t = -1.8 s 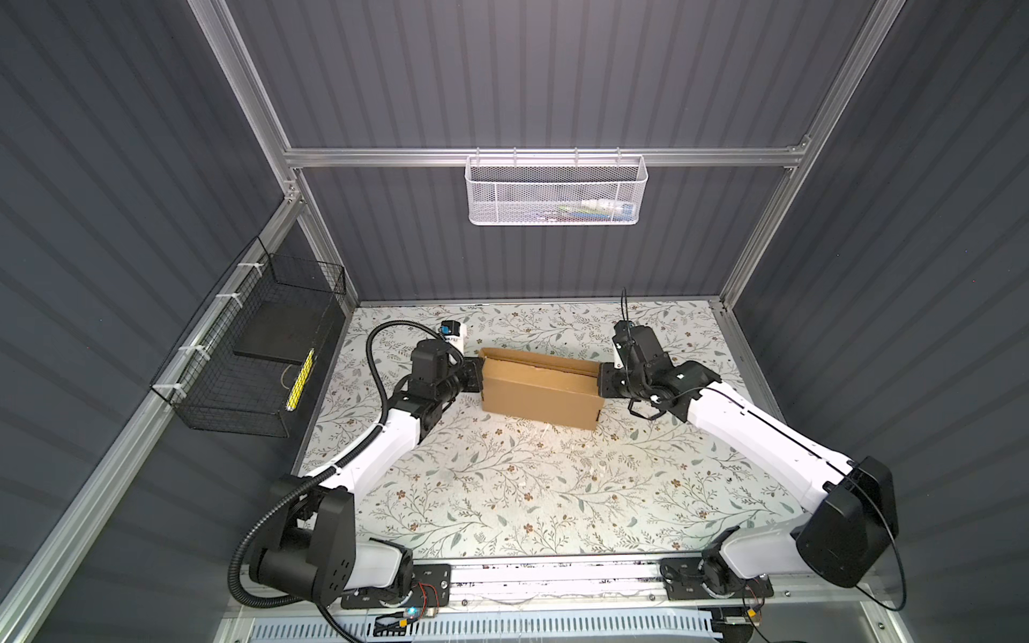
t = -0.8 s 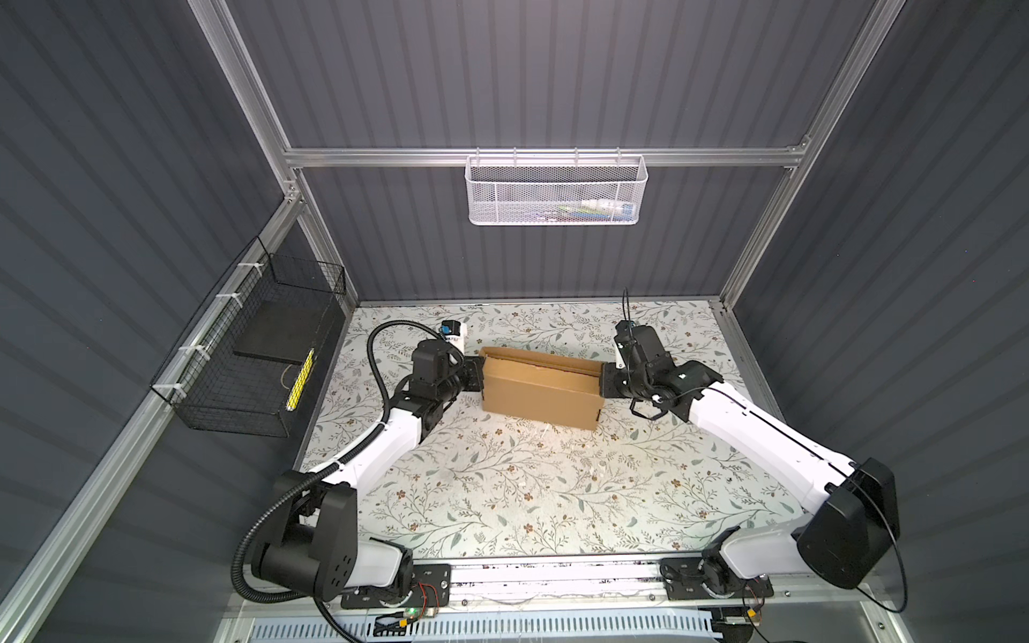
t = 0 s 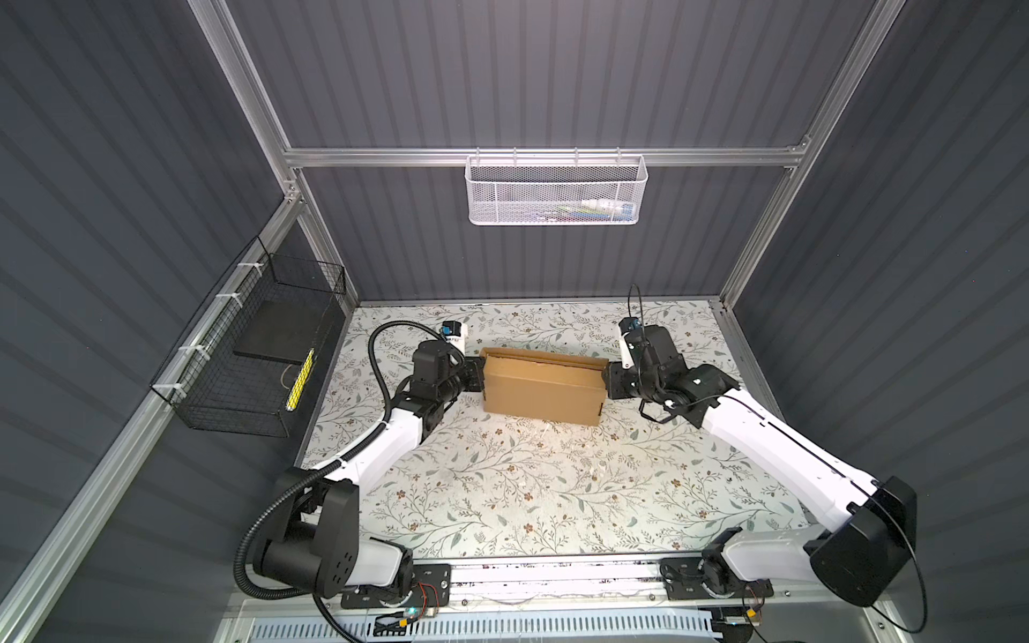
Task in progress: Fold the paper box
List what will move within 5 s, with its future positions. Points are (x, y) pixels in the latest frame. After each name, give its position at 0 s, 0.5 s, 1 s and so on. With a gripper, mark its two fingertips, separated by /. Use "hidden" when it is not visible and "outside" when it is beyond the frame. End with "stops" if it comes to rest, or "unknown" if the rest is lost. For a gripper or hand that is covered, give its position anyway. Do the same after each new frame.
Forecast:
robot's right gripper: (602, 373)/(616, 372) (602, 381)/(620, 367) (585, 402)/(605, 364) (583, 391)/(598, 351) (580, 389)/(593, 349) (576, 386)/(590, 347) (574, 385)/(585, 353) (573, 386)/(583, 356) (572, 387)/(580, 360) stops

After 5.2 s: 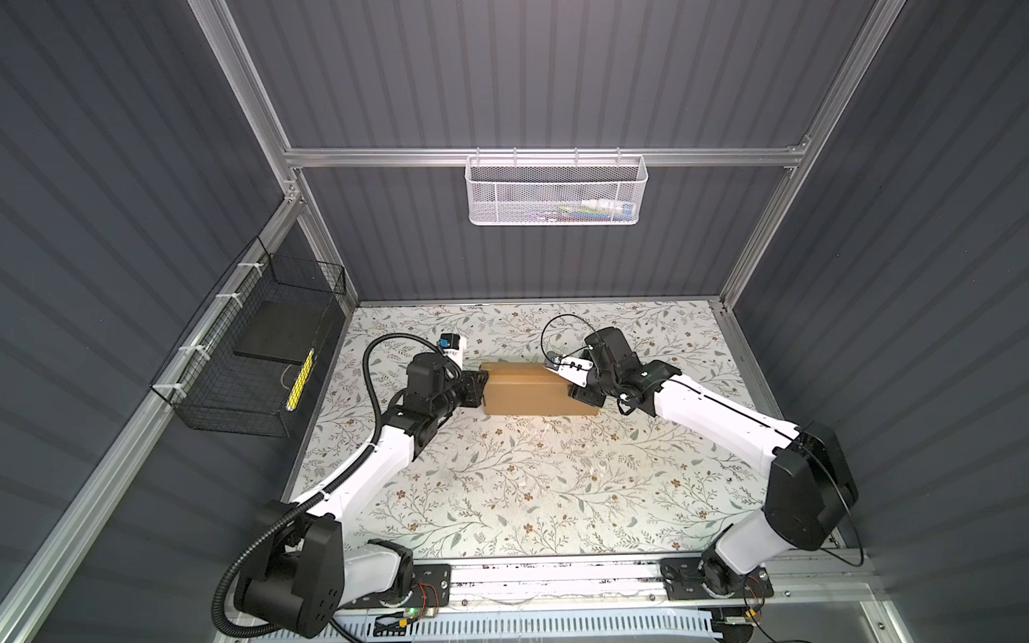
robot's left gripper: (477, 375)/(486, 375) (471, 383)/(484, 384) (457, 356)/(471, 354) (463, 350)/(479, 345) (470, 351)/(484, 346) (472, 353)/(485, 348) stops
robot's right gripper: (570, 386)/(578, 362) (568, 380)/(576, 358) (568, 380)/(576, 358) (567, 379)/(575, 358) (568, 379)/(576, 358) (568, 378)/(576, 358) (568, 378)/(576, 358) (568, 379)/(577, 357) (571, 378)/(583, 356) (586, 370)/(603, 351) (598, 359)/(615, 349)

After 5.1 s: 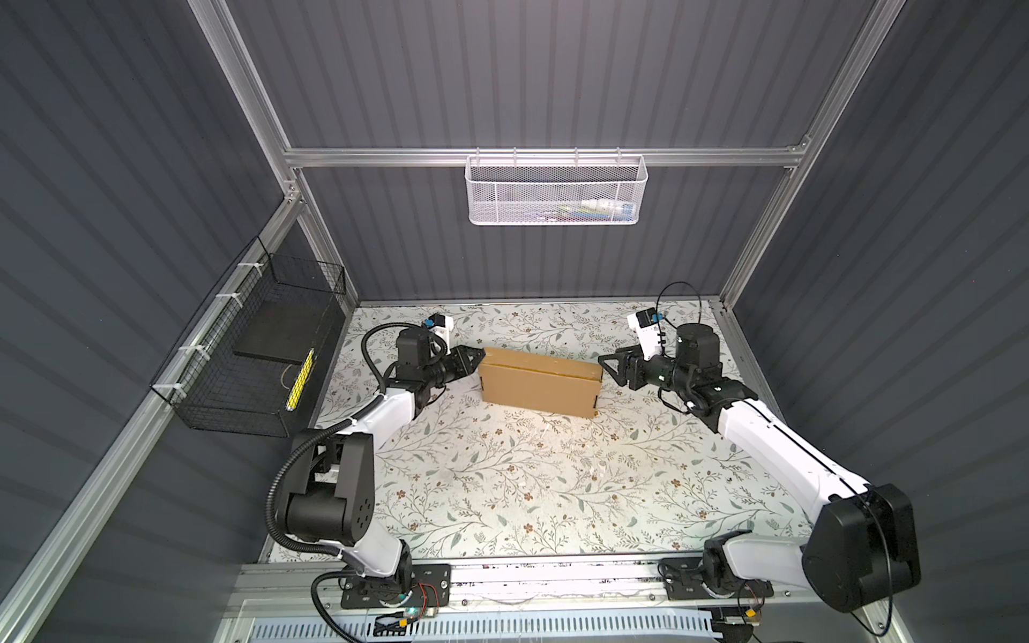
robot's right gripper: (599, 360)/(614, 352) (599, 366)/(611, 362) (598, 369)/(608, 367) (597, 375)/(607, 373) (599, 372)/(606, 371) stops

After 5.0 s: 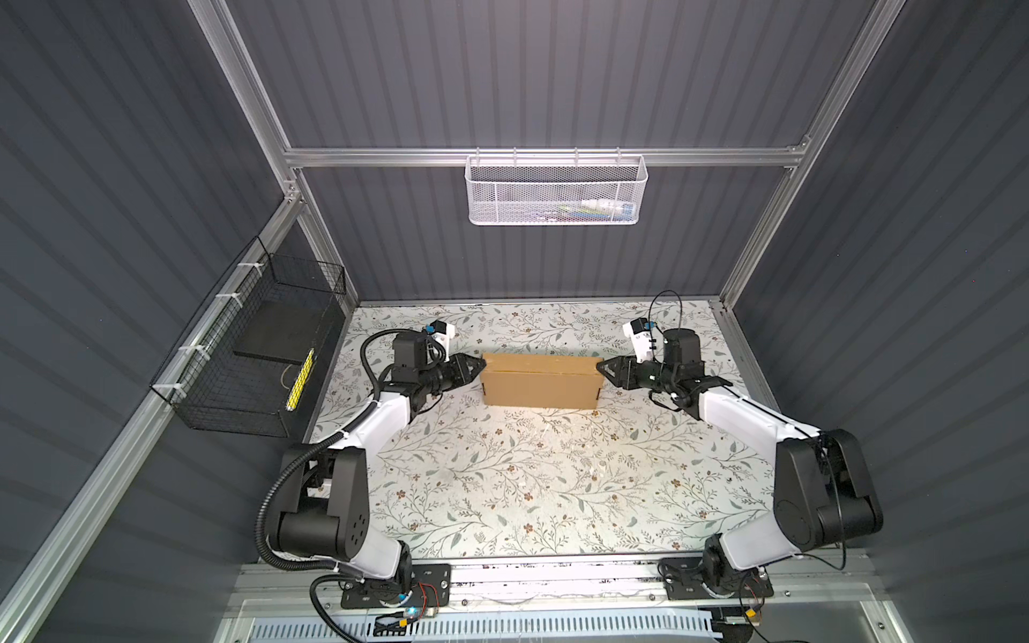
brown cardboard box: (542, 381) (542, 382) (542, 384) (542, 386) (542, 388) (543, 392) (543, 403) stops
robot's left gripper: (480, 366)/(485, 363) (479, 370)/(484, 368) (479, 375)/(484, 373) (478, 380)/(484, 378) (478, 385)/(483, 383) (477, 393)/(482, 391) (476, 395)/(482, 392) (468, 392)/(483, 386) (452, 386)/(483, 378) (434, 377)/(469, 369) (412, 387)/(450, 377)
robot's right gripper: (598, 366)/(609, 364) (599, 370)/(608, 368) (599, 375)/(608, 373) (599, 380)/(608, 377) (600, 384)/(609, 381) (602, 394)/(611, 392) (604, 395)/(613, 393) (605, 396)/(617, 392) (604, 395)/(630, 387) (616, 400)/(644, 393) (638, 393)/(671, 393)

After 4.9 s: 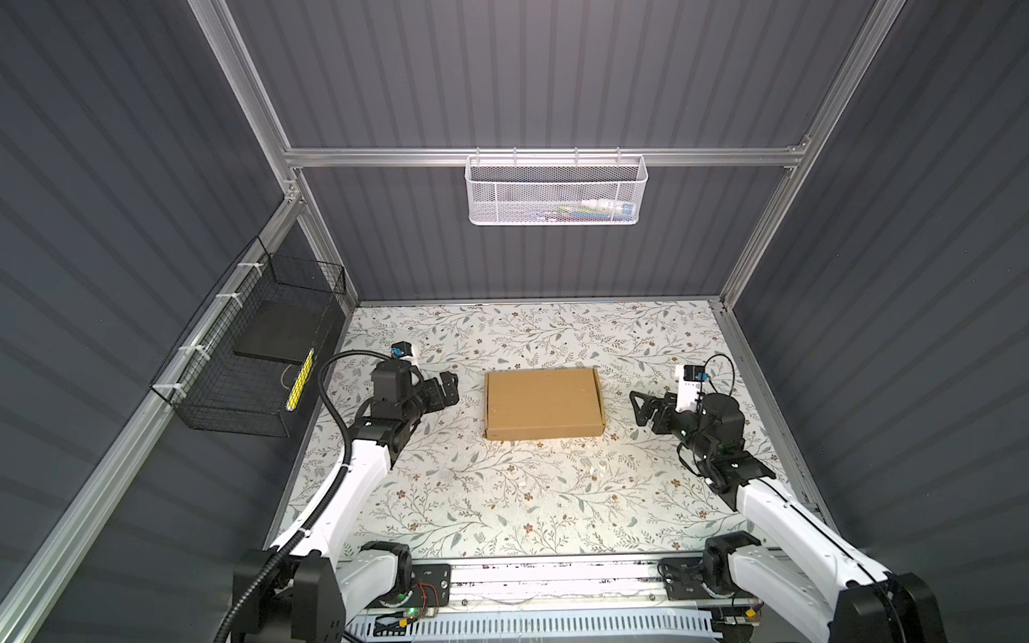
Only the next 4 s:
robot's left gripper: (418, 387)/(455, 378) (396, 393)/(436, 382) (391, 403)/(431, 396) (392, 394)/(431, 389) stops
robot's right gripper: (632, 393)/(665, 392) (664, 398)/(704, 400) (673, 398)/(715, 402) (672, 401)/(715, 405) (677, 396)/(720, 400) (682, 393)/(725, 399) (684, 383)/(725, 389) stops

